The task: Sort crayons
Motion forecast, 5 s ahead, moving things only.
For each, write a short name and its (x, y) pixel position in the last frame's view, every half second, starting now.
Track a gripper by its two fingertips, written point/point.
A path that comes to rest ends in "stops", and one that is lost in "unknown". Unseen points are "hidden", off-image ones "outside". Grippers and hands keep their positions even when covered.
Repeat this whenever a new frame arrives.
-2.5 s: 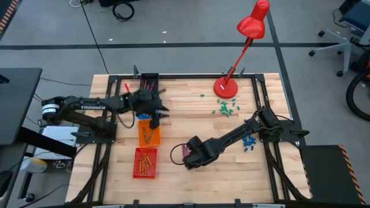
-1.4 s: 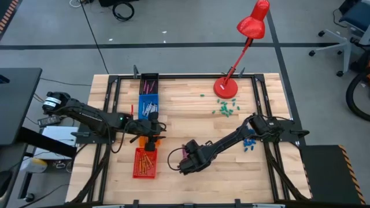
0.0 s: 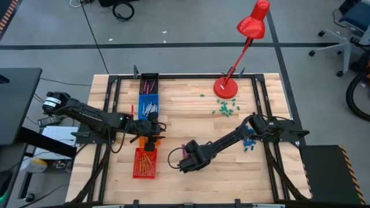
pink crayon: hidden hidden hidden hidden hidden (175, 145) (170, 147) (169, 145) (169, 136) (166, 118) (160, 101)
robot's left gripper: (165, 131)/(165, 137) (165, 131)/(164, 137) (165, 131)/(165, 137) (170, 135)/(169, 142) (174, 139)/(172, 146) (175, 140)/(173, 147) (174, 143)/(172, 149) (173, 146)/(172, 147) (174, 138)/(174, 140) (169, 118)/(169, 119) (159, 94)/(160, 95)
robot's right gripper: (196, 157)/(200, 155) (198, 157)/(199, 157) (195, 152)/(196, 152) (183, 146)/(184, 145) (179, 144)/(180, 143) (177, 146)/(177, 145) (171, 147)/(172, 146) (169, 147)/(171, 145) (171, 150)/(176, 144) (185, 145)/(189, 140) (181, 147)/(186, 143)

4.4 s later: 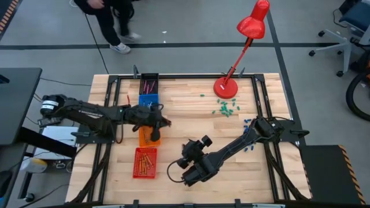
pink crayon: (168, 122) (160, 101) hidden hidden hidden hidden hidden (145, 89) hidden (145, 88) (145, 88)
robot's left gripper: (171, 122)/(171, 124) (162, 98)/(163, 100) (151, 85)/(152, 86) (149, 83)/(150, 84) (149, 86)/(150, 87) (146, 86)/(147, 87) (145, 87)/(147, 88) (148, 79)/(151, 81) (161, 90)/(163, 93) (161, 109)/(162, 113) (162, 117)/(162, 121)
robot's right gripper: (185, 144)/(189, 140) (182, 147)/(187, 142) (177, 150)/(181, 145) (176, 151)/(180, 146) (176, 151)/(180, 146) (174, 152)/(177, 147) (173, 153)/(177, 148) (174, 153)/(177, 148) (183, 151)/(186, 147) (189, 155)/(193, 151) (190, 155)/(194, 152)

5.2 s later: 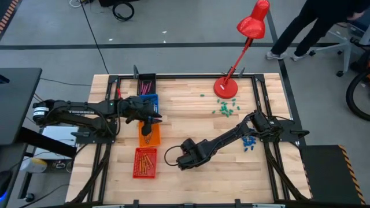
pink crayon: (184, 151) (184, 151) (184, 152) (183, 152) (180, 150) (175, 146) (170, 144) (166, 146) (161, 147) (160, 147) (163, 139)
robot's left gripper: (162, 117)/(162, 121) (162, 117)/(162, 121) (161, 117)/(162, 121) (160, 118)/(160, 122) (163, 122)/(162, 127) (165, 130)/(164, 135) (164, 137)/(162, 142) (162, 143)/(159, 148) (161, 144)/(158, 149) (160, 146)/(159, 147) (163, 138)/(163, 140)
robot's right gripper: (189, 155)/(193, 152) (191, 155)/(195, 152) (193, 156)/(196, 154) (195, 155)/(195, 155) (191, 149)/(192, 148) (181, 145)/(181, 144) (168, 145)/(168, 144) (163, 147)/(163, 146) (161, 148)/(161, 147) (160, 147)/(160, 146) (161, 149)/(164, 144)

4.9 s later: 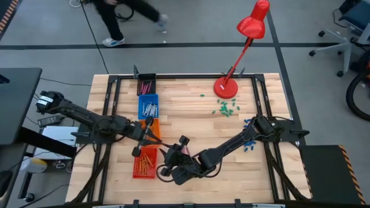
pink crayon: (162, 144) (164, 121) (146, 96) hidden hidden hidden hidden hidden (145, 90) stops
robot's left gripper: (162, 141)/(161, 143) (164, 119)/(164, 121) (155, 93)/(156, 94) (142, 81)/(143, 82) (146, 82)/(147, 83) (148, 86)/(149, 87) (146, 84)/(149, 86) (153, 83)/(157, 87) (163, 101)/(165, 107) (163, 111)/(164, 117) (161, 120)/(161, 126)
robot's right gripper: (160, 148)/(162, 144) (176, 145)/(180, 141) (182, 147)/(186, 143) (180, 149)/(184, 144) (179, 149)/(183, 145) (179, 149)/(183, 145) (179, 149)/(183, 145) (184, 151)/(187, 147) (188, 156)/(191, 152) (189, 159)/(193, 155) (194, 161)/(196, 160)

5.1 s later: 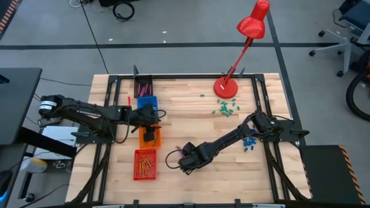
pink crayon: (182, 152) (183, 149) (181, 147) (175, 146) (169, 146) (168, 146) (168, 145) (168, 124) (158, 105) hidden hidden
robot's left gripper: (161, 121)/(161, 127) (161, 125)/(161, 131) (167, 129)/(166, 136) (169, 138)/(167, 145) (171, 142)/(167, 150) (170, 144)/(168, 148) (170, 143)/(169, 145) (170, 124)/(170, 126) (161, 100)/(162, 102) (148, 85)/(149, 86) (143, 86)/(144, 87)
robot's right gripper: (195, 161)/(196, 160) (193, 155)/(193, 154) (184, 150)/(185, 149) (176, 147)/(177, 147) (171, 148)/(172, 147) (170, 147)/(171, 147) (169, 148)/(172, 145) (174, 148)/(178, 144) stops

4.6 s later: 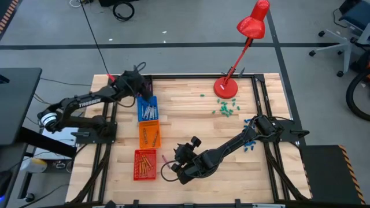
pink crayon: hidden hidden hidden hidden hidden hidden hidden (182, 153) (181, 153) (178, 149) (173, 144)
robot's left gripper: (146, 83)/(147, 84) (143, 87)/(144, 88) (144, 90)/(146, 91) (145, 92)/(146, 92) (144, 90)/(147, 92) (144, 84)/(148, 87) (156, 91)/(158, 95) (163, 104)/(164, 110) (165, 113)/(165, 119) (164, 123)/(163, 129) (166, 131)/(165, 137)
robot's right gripper: (175, 149)/(178, 145) (174, 149)/(177, 145) (174, 149)/(177, 145) (174, 149)/(177, 145) (174, 149)/(177, 145) (175, 151)/(179, 147) (181, 158)/(184, 154) (188, 161)/(190, 157) (189, 159)/(189, 159) (185, 154)/(186, 154) (180, 148)/(180, 148)

